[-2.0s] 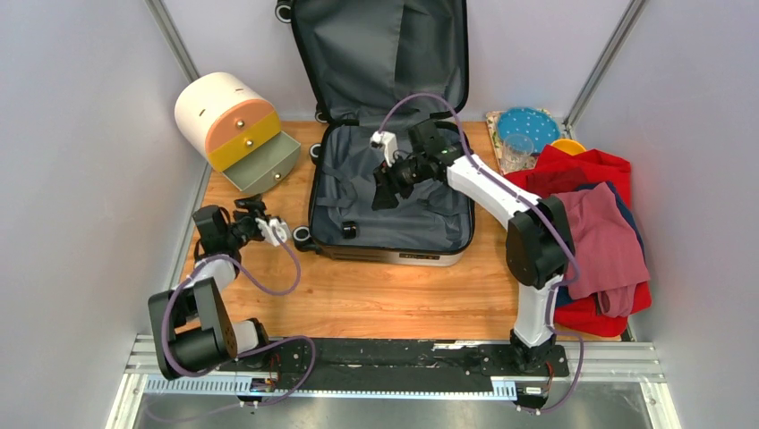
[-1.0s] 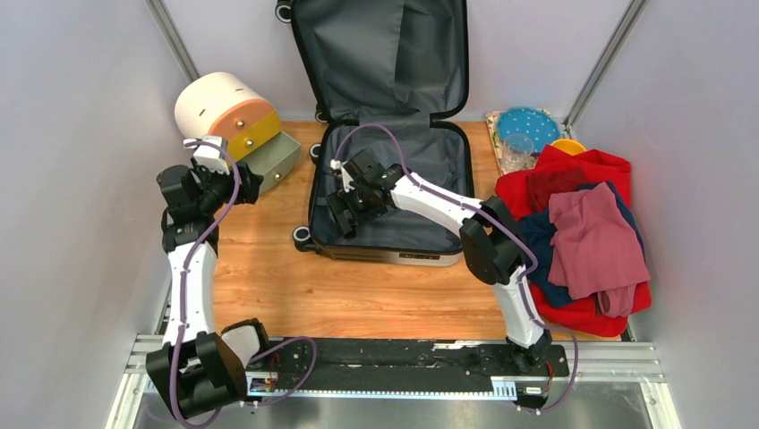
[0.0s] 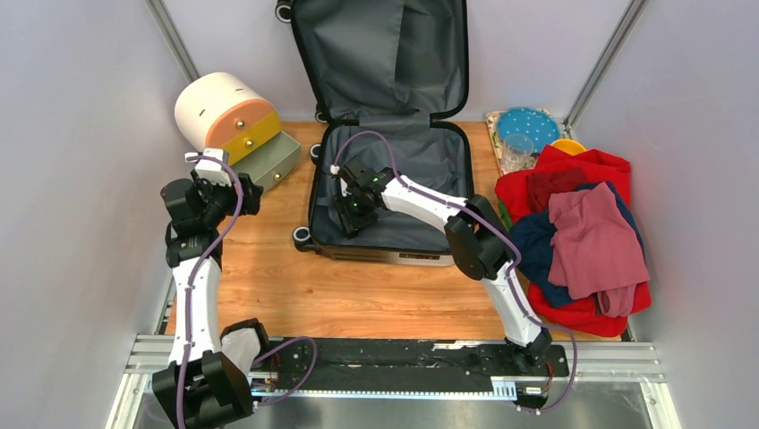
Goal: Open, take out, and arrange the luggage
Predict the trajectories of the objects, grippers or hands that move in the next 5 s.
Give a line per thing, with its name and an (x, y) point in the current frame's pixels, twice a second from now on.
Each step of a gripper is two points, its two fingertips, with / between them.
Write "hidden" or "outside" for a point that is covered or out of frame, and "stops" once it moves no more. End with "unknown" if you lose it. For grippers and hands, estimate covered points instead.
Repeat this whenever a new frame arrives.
small black jar: (350, 230) (357, 215) (354, 206) (351, 202) (347, 205) (343, 207) (318, 178) hidden hidden hidden hidden
robot's left gripper: (232, 184)/(260, 186) (251, 180)/(274, 187) (303, 176)/(317, 202) (333, 191)/(341, 221) (343, 194)/(349, 221) (349, 198)/(353, 216) (311, 170)/(323, 180) (252, 156)/(268, 154) (245, 158)/(259, 152) (250, 170)/(263, 165) (245, 170)/(266, 160)
robot's right gripper: (346, 235)/(356, 231) (354, 217)/(363, 215) (362, 190)/(367, 188) (351, 209)/(354, 208) (348, 211)/(351, 210) (347, 212)/(350, 211) (368, 168)/(383, 165) (381, 173)/(399, 171) (386, 173)/(404, 170) (391, 179)/(410, 175) (393, 182)/(412, 177)

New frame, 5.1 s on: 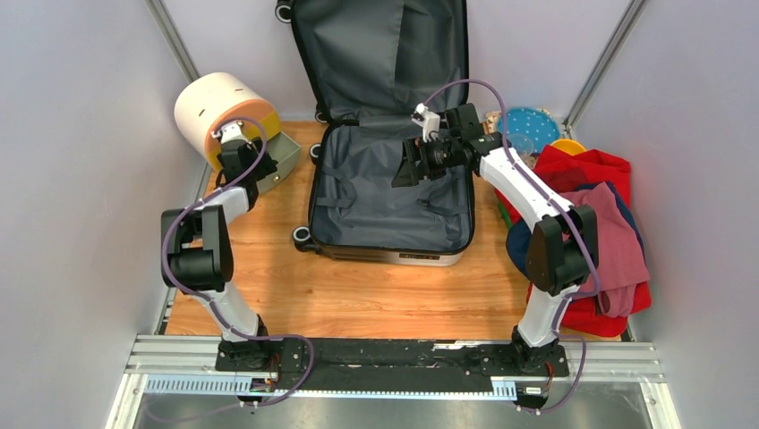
grey-green drawer: (263, 164) (263, 164) (263, 164) (259, 161) (248, 158) (244, 156) (243, 156) (244, 156) (245, 156) (246, 156) (250, 152)
robot's left gripper: (246, 167)/(267, 158) (250, 165)/(267, 163) (263, 189)/(276, 188) (257, 184)/(273, 184) (242, 165)/(260, 166) (242, 159)/(264, 163) (246, 159)/(271, 162) (291, 156)/(314, 160) (270, 170)/(293, 165) (186, 123)/(211, 107) (196, 125)/(218, 111)
robot's right gripper: (393, 185)/(411, 179) (376, 222)/(382, 218) (378, 247)/(382, 242) (391, 220)/(400, 213) (398, 209)/(408, 203) (403, 195)/(415, 187) (428, 158)/(453, 146) (463, 158)/(491, 156) (476, 180)/(504, 178) (472, 178)/(499, 176) (469, 178)/(495, 176)

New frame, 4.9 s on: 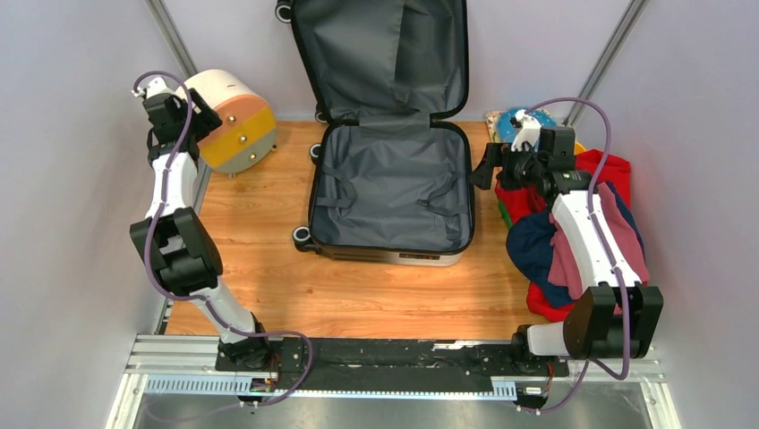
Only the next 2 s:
round cream drawer cabinet: (229, 122) (241, 113) (250, 110) stops
grey-green drawer: (248, 154) (266, 141) (281, 132) stops
robot's left gripper: (194, 128)/(216, 113) (217, 103)/(239, 92) (241, 92)/(262, 84) (211, 111)/(236, 103) (258, 181)/(284, 179)

